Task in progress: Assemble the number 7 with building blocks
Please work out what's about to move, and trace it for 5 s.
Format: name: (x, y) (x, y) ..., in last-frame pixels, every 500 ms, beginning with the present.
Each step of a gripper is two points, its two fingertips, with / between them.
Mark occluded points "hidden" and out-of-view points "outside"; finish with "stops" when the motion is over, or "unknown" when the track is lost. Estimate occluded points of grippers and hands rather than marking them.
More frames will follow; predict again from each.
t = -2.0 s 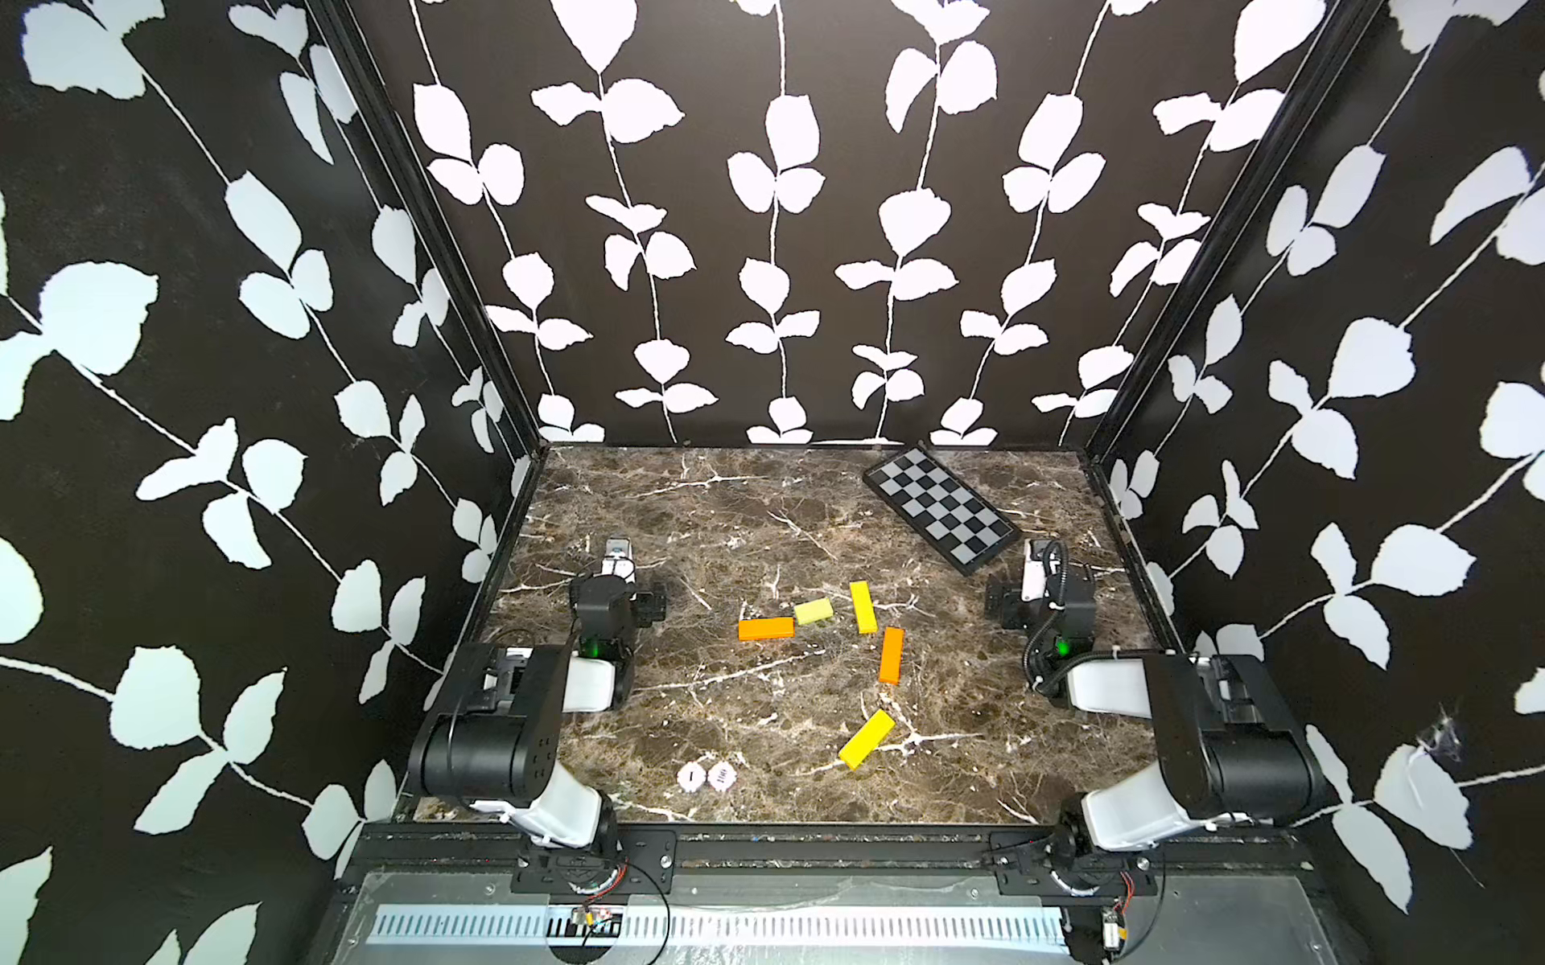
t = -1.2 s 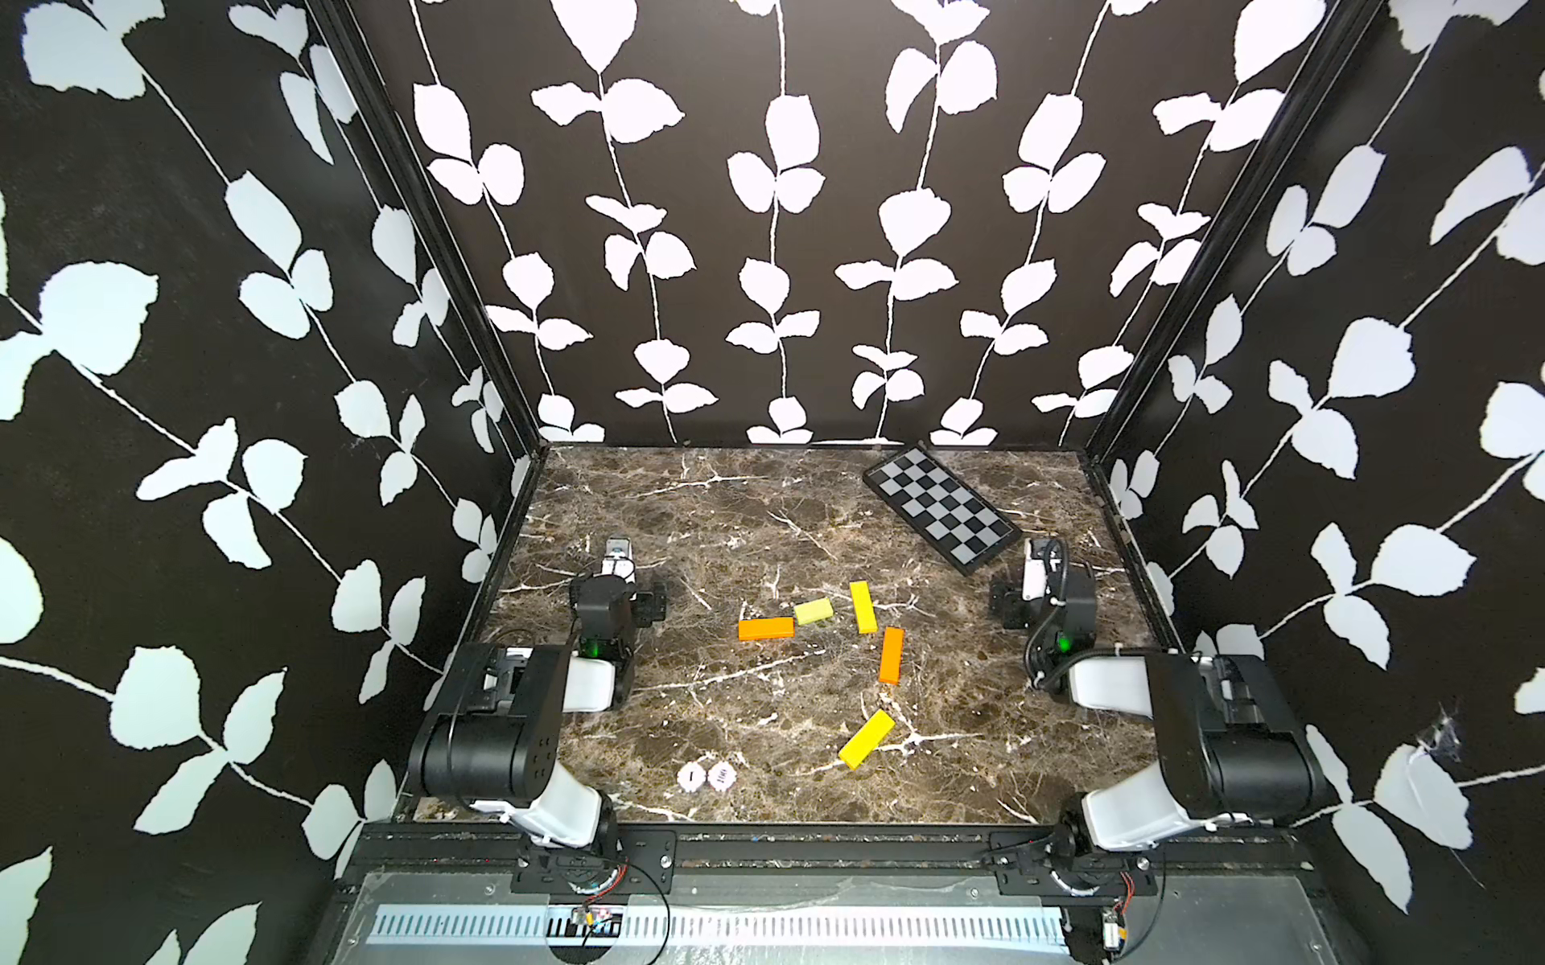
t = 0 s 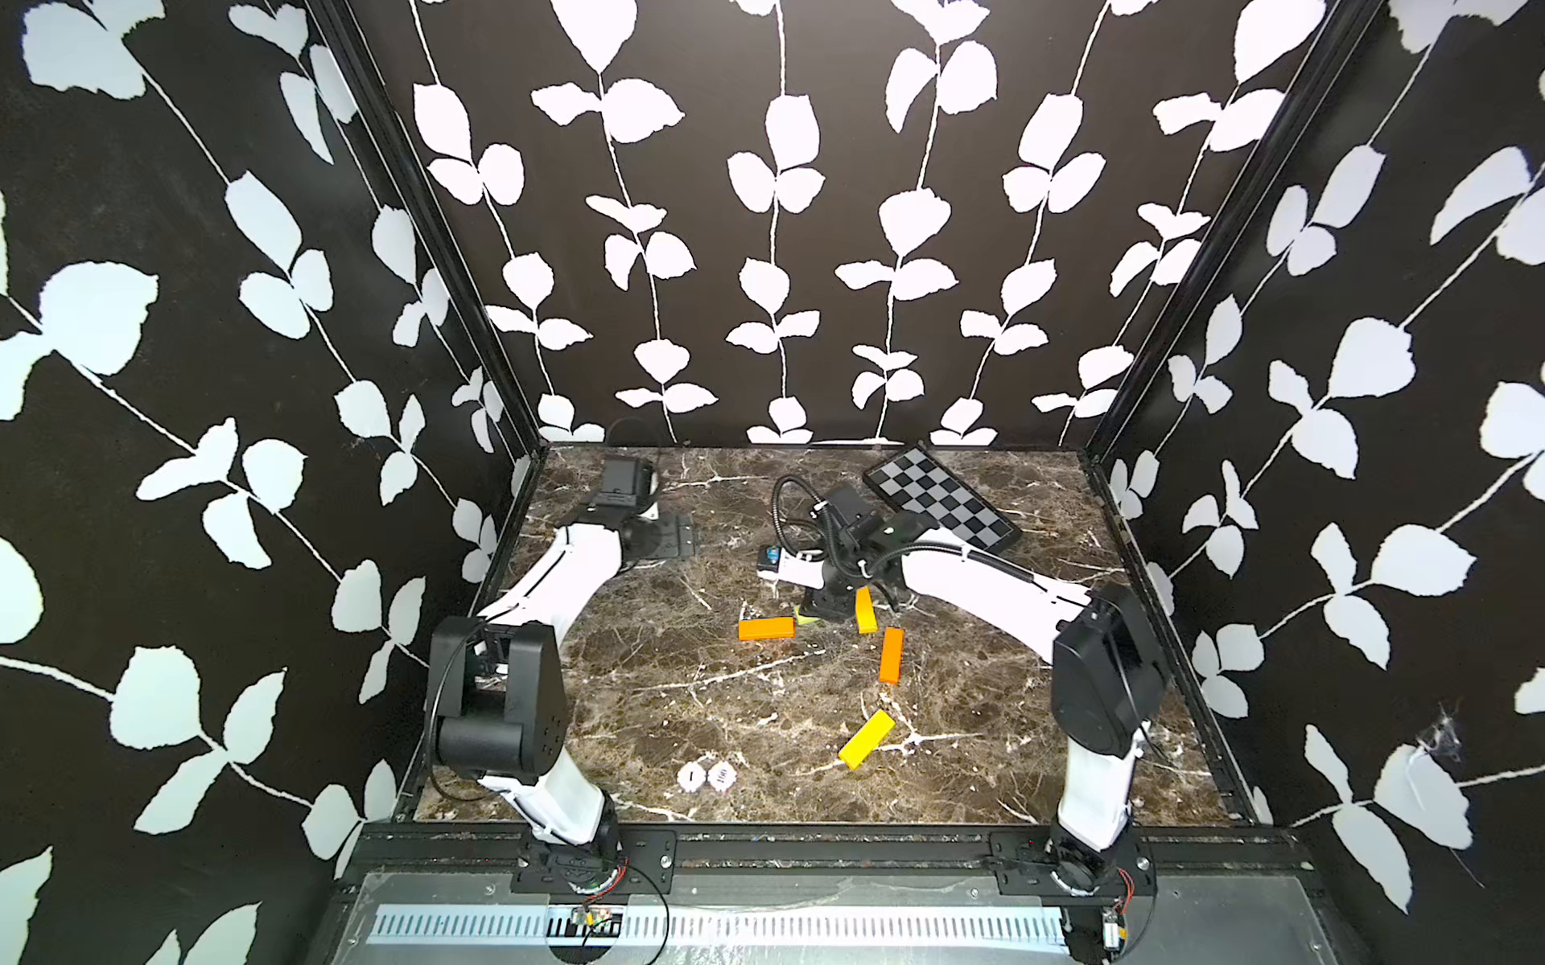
left gripper: (693, 528)/(693, 552) (673, 528)/(678, 550) (678, 528)/(683, 550) (678, 528)/(683, 550) (678, 528)/(683, 550) (678, 528)/(683, 550) (679, 529)/(684, 551) (692, 531)/(695, 552) (721, 531)/(721, 552) (731, 532)/(731, 552) (739, 533)/(739, 552)
right gripper: (811, 618)/(811, 596) (777, 642)/(777, 618) (772, 642)/(772, 615) (772, 639)/(772, 618) (770, 634)/(770, 613) (769, 625)/(769, 604) (775, 618)/(775, 596) (798, 612)/(800, 589) (830, 595)/(834, 575) (824, 612)/(824, 589) (818, 625)/(816, 601)

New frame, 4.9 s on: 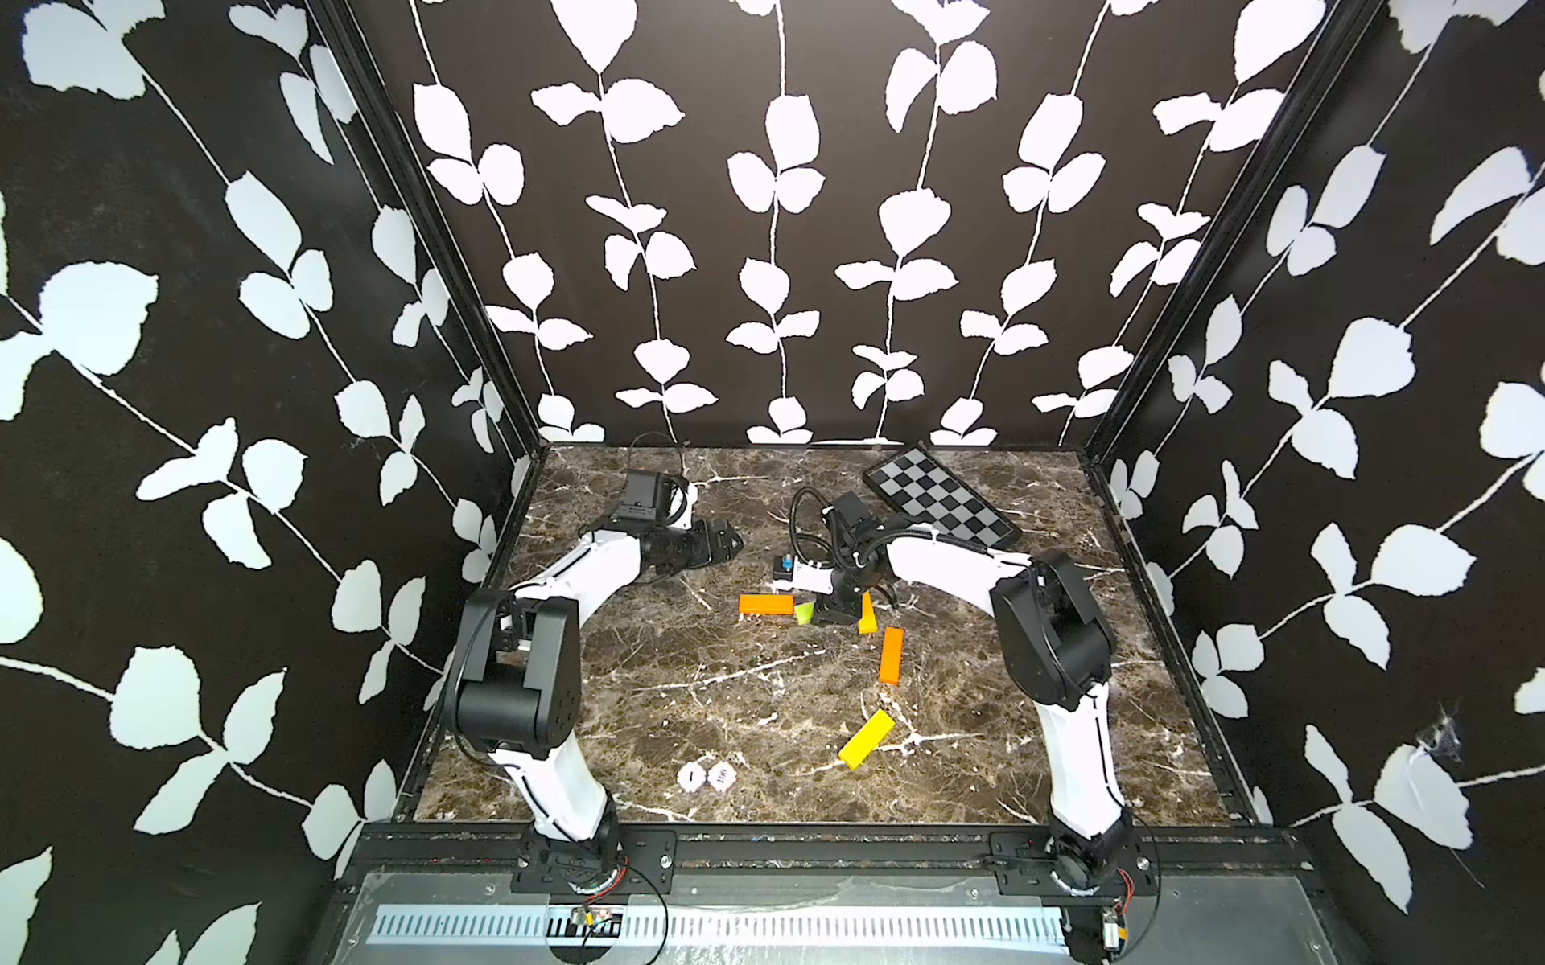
right gripper: (818, 625)/(816, 601) (817, 624)/(815, 601) (816, 622)/(814, 601) (814, 618)/(814, 596) (814, 615)/(814, 593) (814, 615)/(814, 593) (814, 615)/(814, 593) (815, 617)/(815, 594) (817, 621)/(817, 595) (826, 622)/(826, 598) (857, 598)/(847, 579)

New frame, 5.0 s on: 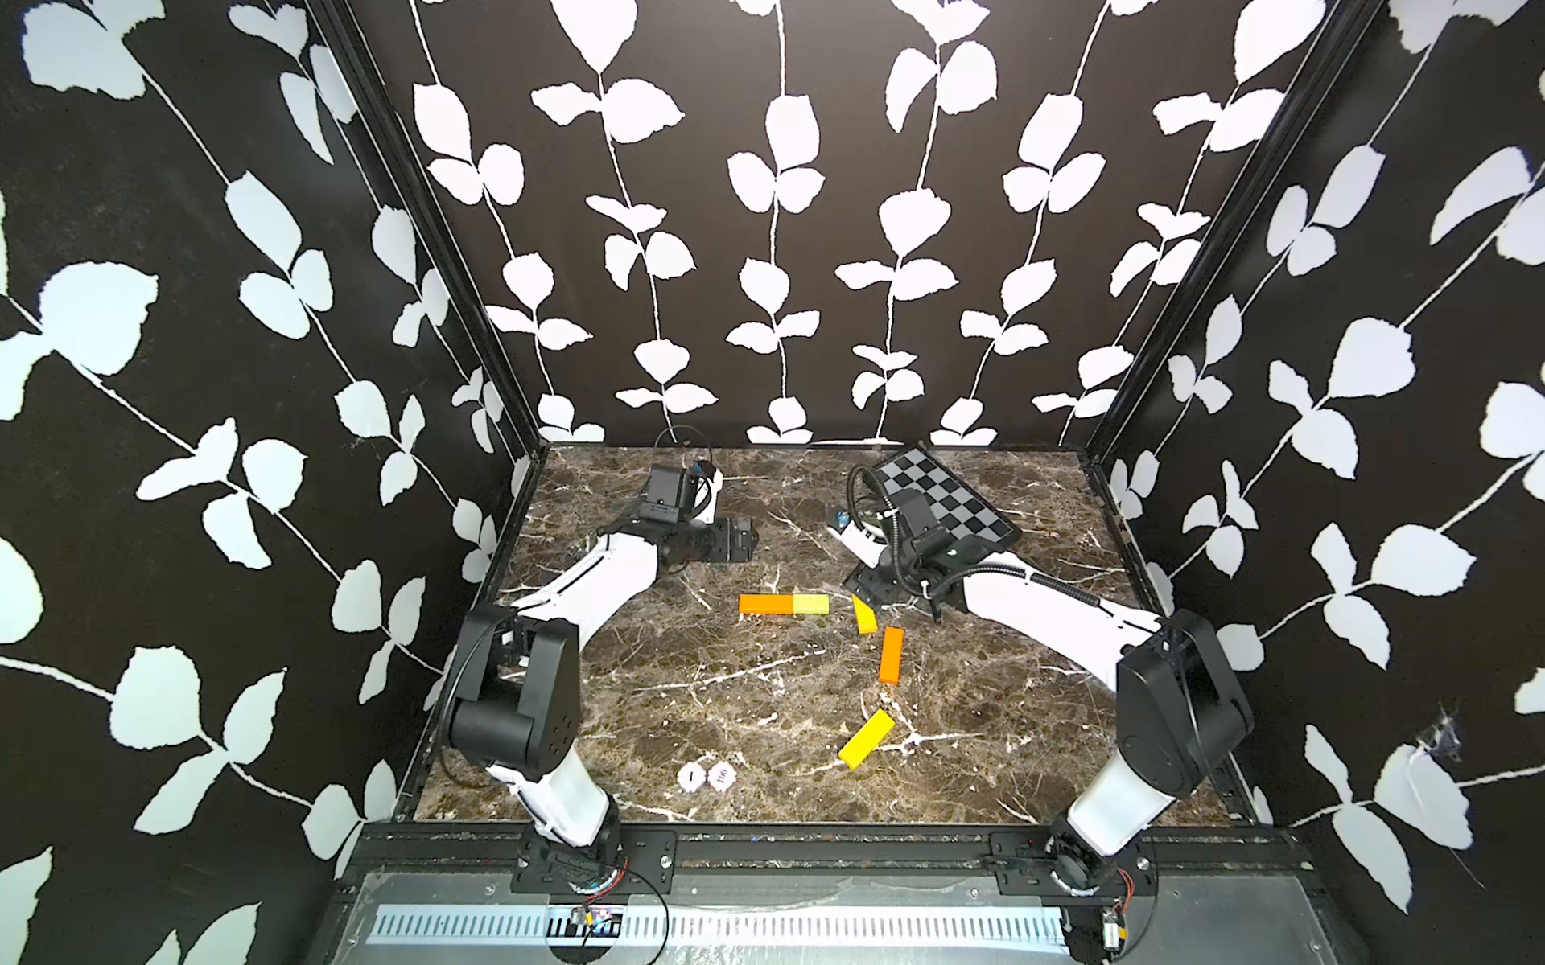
right gripper: (857, 598)/(847, 579) (896, 584)/(886, 557) (852, 620)/(879, 613) (852, 616)/(878, 611) (852, 612)/(877, 609) (852, 610)/(875, 608) (849, 615)/(870, 613) (842, 623)/(861, 622) stops

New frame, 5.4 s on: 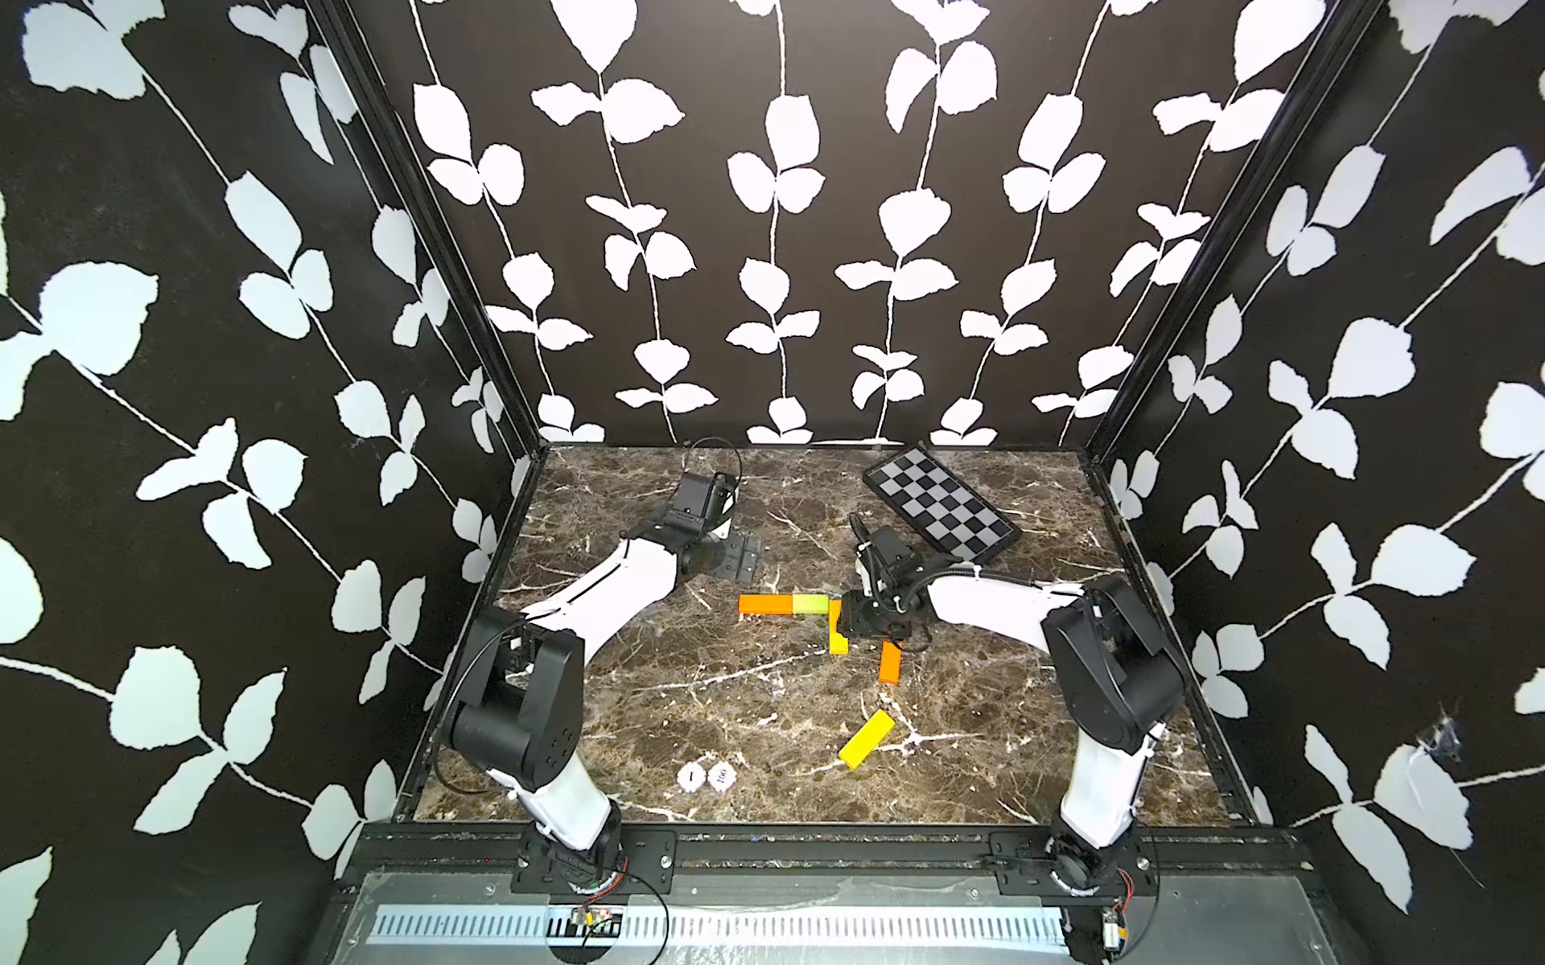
left gripper: (760, 555)/(753, 579) (761, 556)/(753, 580) (762, 557)/(753, 581) (772, 565)/(761, 589) (837, 656)/(821, 678) (877, 738)/(853, 725) (881, 752)/(856, 730) (879, 750)/(855, 729) (876, 748)/(857, 731) (876, 748)/(857, 731) (872, 735)/(851, 719)
right gripper: (840, 630)/(852, 630) (864, 637)/(874, 631) (888, 645)/(895, 632) (916, 655)/(917, 635) (932, 620)/(932, 596) (961, 583)/(967, 559) stops

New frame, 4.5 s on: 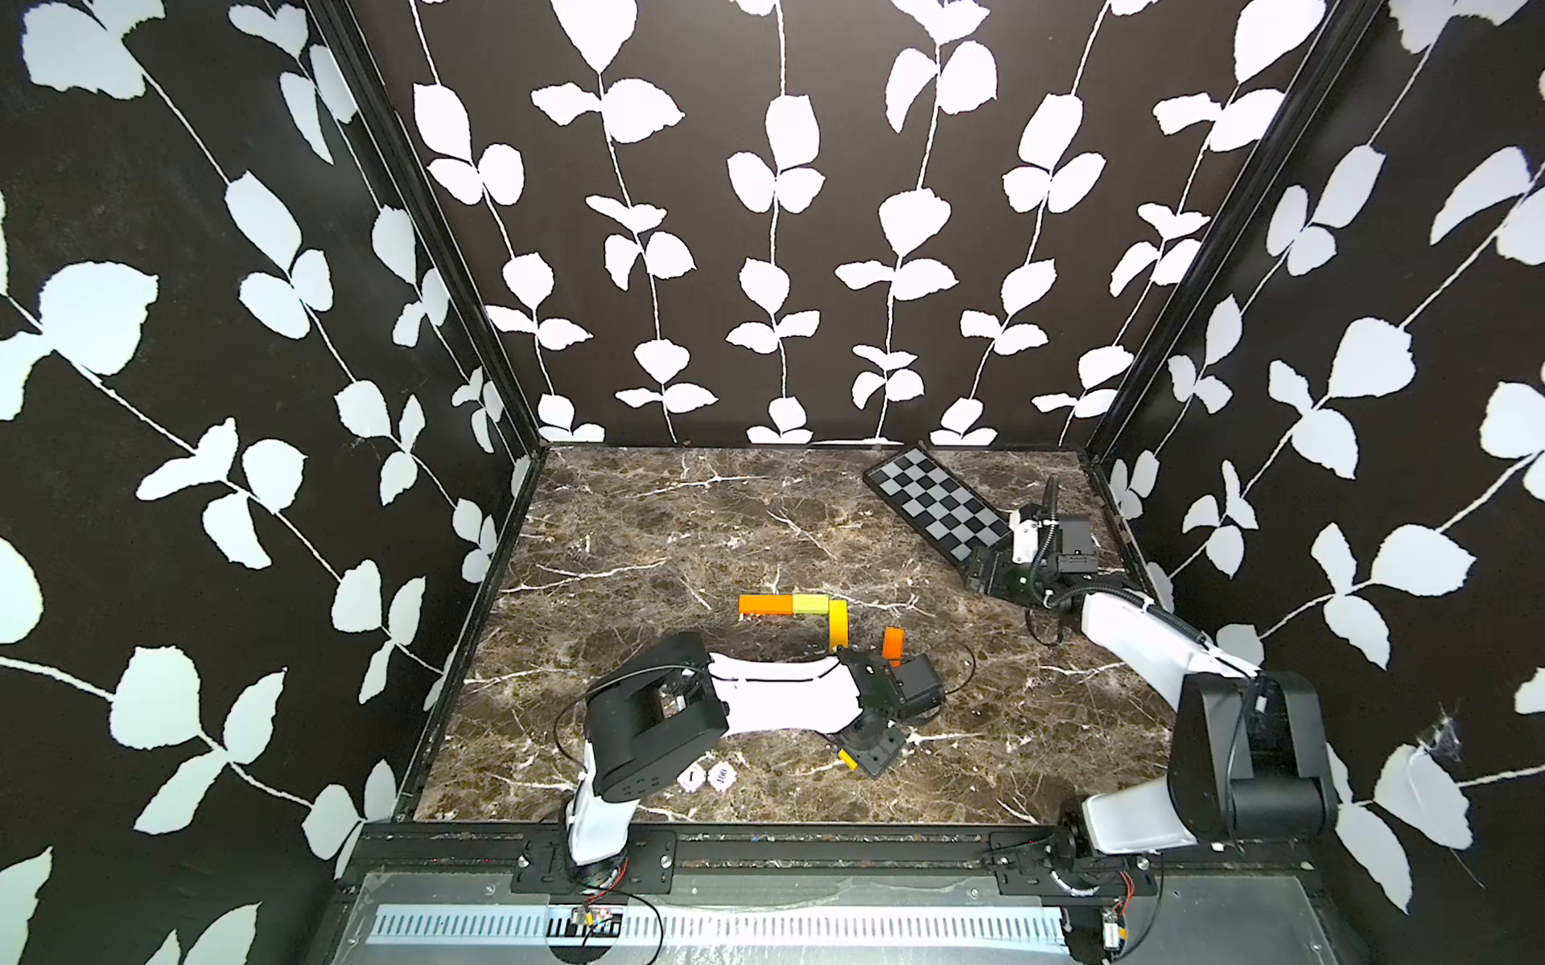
long yellow block: (867, 738) (861, 726) (856, 714) (846, 704) (833, 697) stops
left gripper: (876, 748)/(857, 731) (872, 735)/(851, 719) (867, 722)/(846, 707) (858, 710)/(835, 697) (845, 702)/(821, 693) (843, 704)/(819, 694) (845, 704)/(817, 695) (816, 652)/(797, 657) (769, 604)/(763, 627) (746, 611)/(743, 635) (747, 604)/(745, 628)
right gripper: (963, 584)/(970, 560) (964, 588)/(971, 564) (965, 593)/(972, 569) (966, 597)/(972, 573) (968, 601)/(971, 577) (970, 601)/(972, 577) (969, 602)/(971, 578) (946, 605)/(944, 581) (898, 620)/(889, 597) (884, 688)/(873, 666) (856, 722)/(844, 700)

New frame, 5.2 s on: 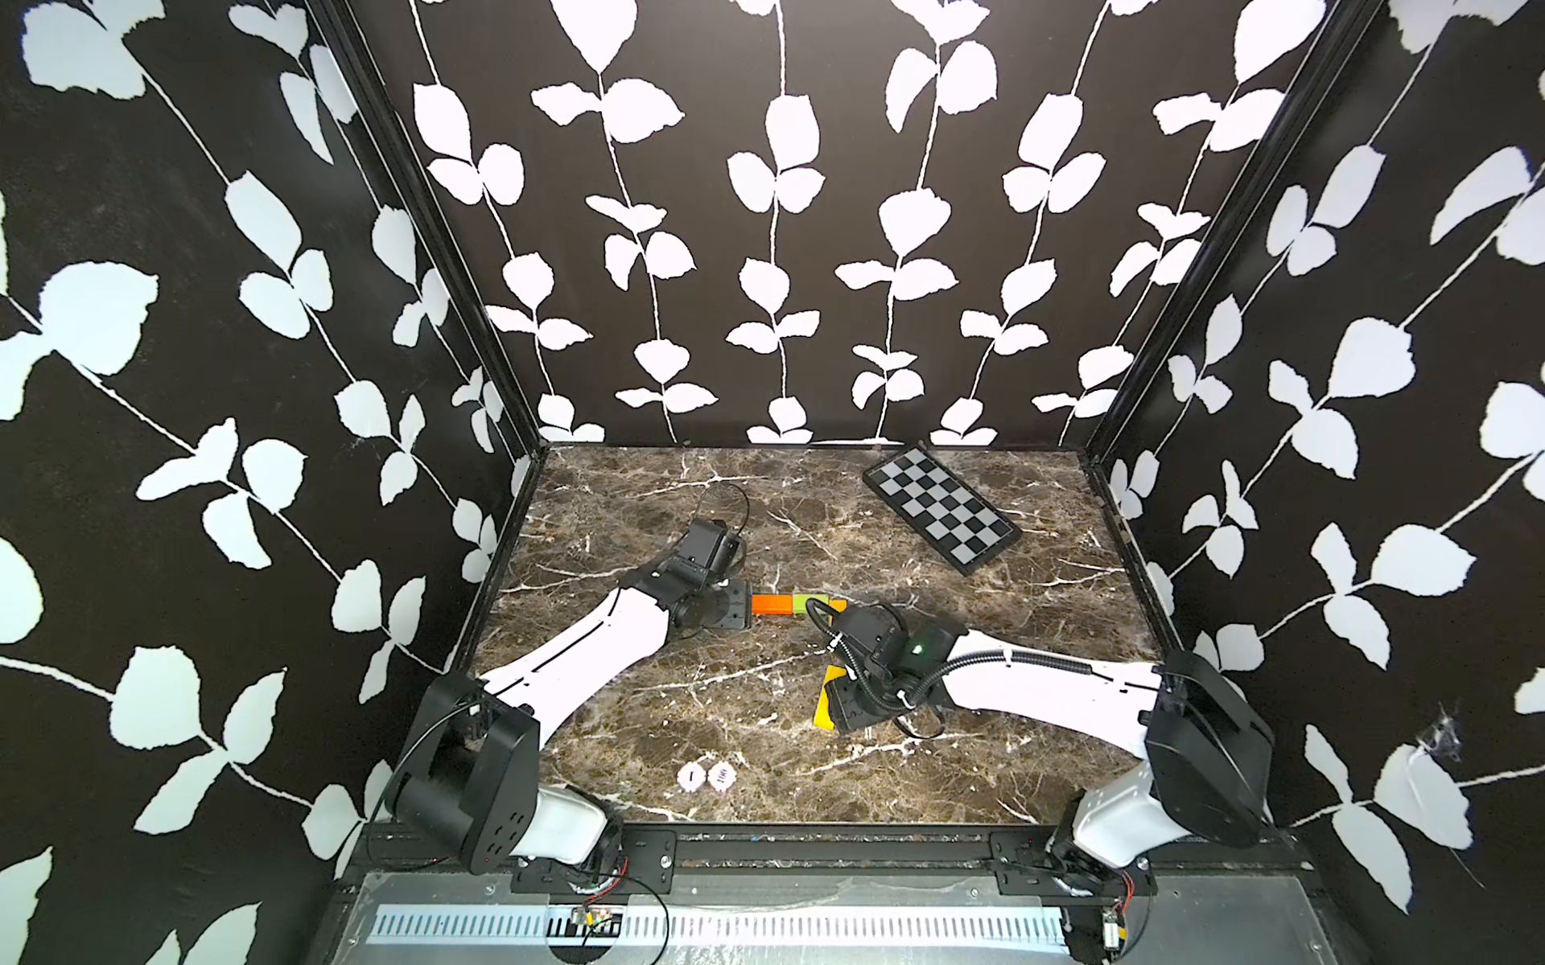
left gripper: (751, 601)/(748, 625) (717, 587)/(715, 613) stops
right gripper: (840, 729)/(828, 707) (838, 713)/(812, 709) (843, 707)/(816, 704) (845, 705)/(818, 702) stops

